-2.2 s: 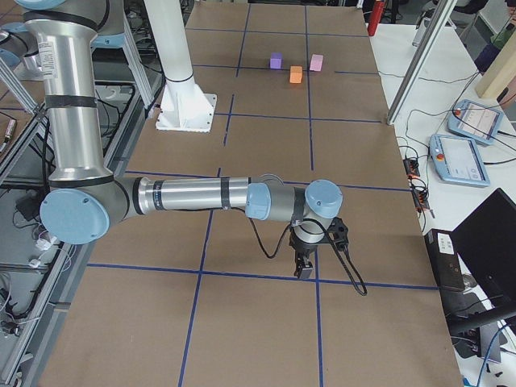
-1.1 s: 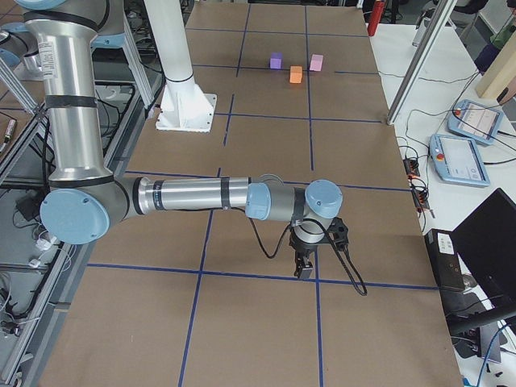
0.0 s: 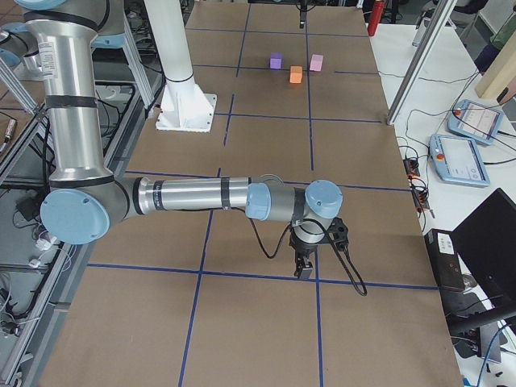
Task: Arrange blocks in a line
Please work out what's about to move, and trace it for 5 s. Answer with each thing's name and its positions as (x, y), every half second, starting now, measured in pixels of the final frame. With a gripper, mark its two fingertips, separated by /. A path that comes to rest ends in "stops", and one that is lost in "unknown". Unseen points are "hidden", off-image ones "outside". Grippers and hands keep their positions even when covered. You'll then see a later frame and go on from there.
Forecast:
orange block: (296, 74) (296, 74) (296, 74) (296, 74) (296, 74) (296, 74) (296, 75) (301, 64) (304, 56) stops
robot's left gripper: (297, 25)/(296, 32) (292, 49)/(293, 56) (292, 56)/(294, 65) (292, 63)/(293, 72) (291, 67)/(293, 76) (291, 70)/(293, 79) (289, 73)/(291, 82) (293, 70)/(294, 75) (298, 51)/(298, 57) (295, 48)/(295, 54) (296, 54)/(295, 59)

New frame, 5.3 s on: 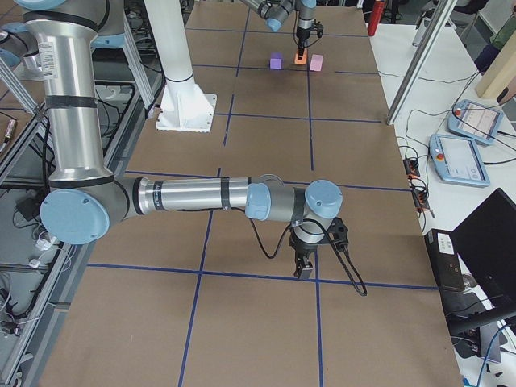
robot's left gripper: (295, 57)/(295, 63) (293, 60)/(292, 66) (291, 61)/(291, 67) (291, 62)/(291, 67) (291, 62)/(291, 67) (291, 59)/(291, 67) (293, 56)/(292, 64) (298, 42)/(299, 50) (309, 20)/(309, 28) outside/(309, 3) outside

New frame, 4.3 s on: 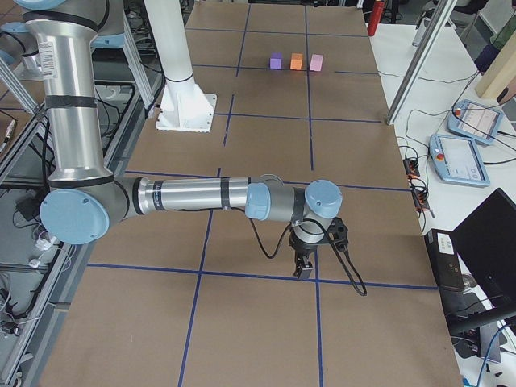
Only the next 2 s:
robot's left gripper: (312, 2)/(310, 10) outside outside outside outside

